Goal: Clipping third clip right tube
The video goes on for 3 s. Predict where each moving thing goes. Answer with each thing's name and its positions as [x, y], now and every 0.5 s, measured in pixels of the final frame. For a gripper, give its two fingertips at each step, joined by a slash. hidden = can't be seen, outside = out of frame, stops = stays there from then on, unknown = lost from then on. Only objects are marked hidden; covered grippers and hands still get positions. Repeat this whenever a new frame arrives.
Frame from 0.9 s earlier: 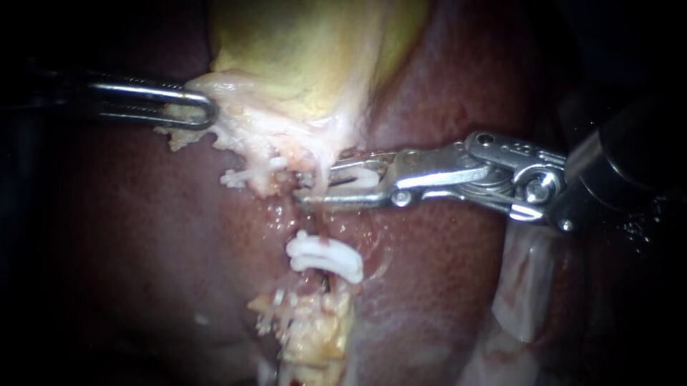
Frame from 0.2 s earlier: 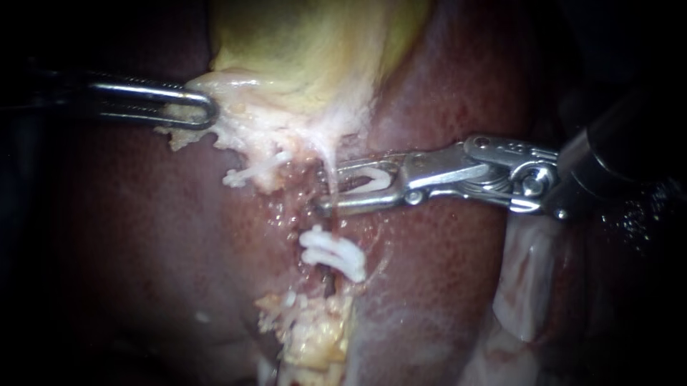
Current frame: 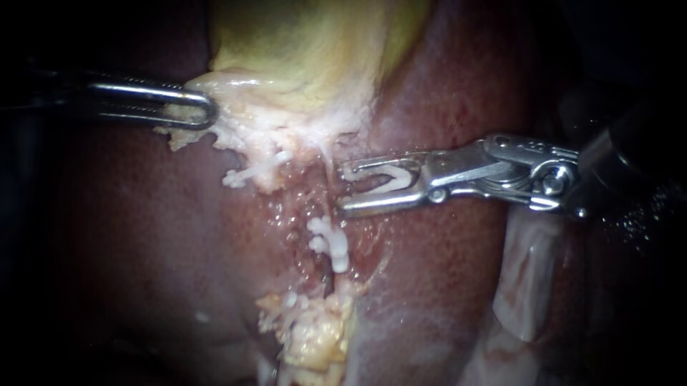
white surgical clip: [380, 182] [381, 186] [342, 191] [334, 202] [332, 198] [327, 191] [327, 188]
right gripper: [341, 168]/[338, 209] [342, 166]/[340, 217] [307, 172]/[304, 221] [294, 182]/[294, 233] [288, 180]/[290, 231] [284, 185]/[282, 209] [283, 187]/[281, 200]

